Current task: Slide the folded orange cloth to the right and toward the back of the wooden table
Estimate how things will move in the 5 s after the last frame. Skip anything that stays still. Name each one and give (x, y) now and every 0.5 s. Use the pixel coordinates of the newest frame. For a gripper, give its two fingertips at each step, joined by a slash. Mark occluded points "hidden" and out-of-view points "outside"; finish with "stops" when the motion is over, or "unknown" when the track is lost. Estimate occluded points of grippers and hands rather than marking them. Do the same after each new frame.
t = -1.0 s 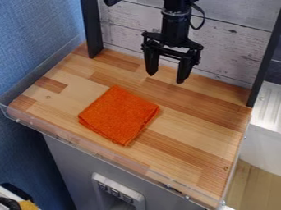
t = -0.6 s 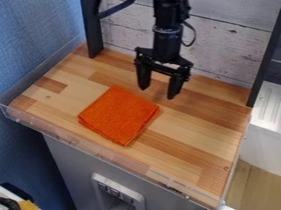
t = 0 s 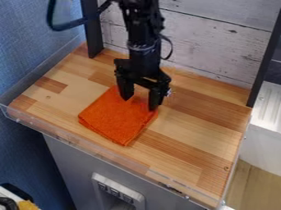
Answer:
folded orange cloth: (119, 115) (119, 115) (119, 115) (119, 115) (119, 115) (120, 115) (130, 109) (146, 102) (156, 98) (160, 98) (162, 98)
black robot gripper: (126, 100)/(152, 110) (119, 107)/(143, 117) (119, 108)/(133, 114) (119, 108)/(124, 110) (116, 113)/(120, 114) (116, 117)/(120, 119) (127, 112)/(131, 114) (142, 106)/(146, 107) (153, 103)/(157, 104) (158, 103)/(162, 103) (160, 103)/(164, 103)

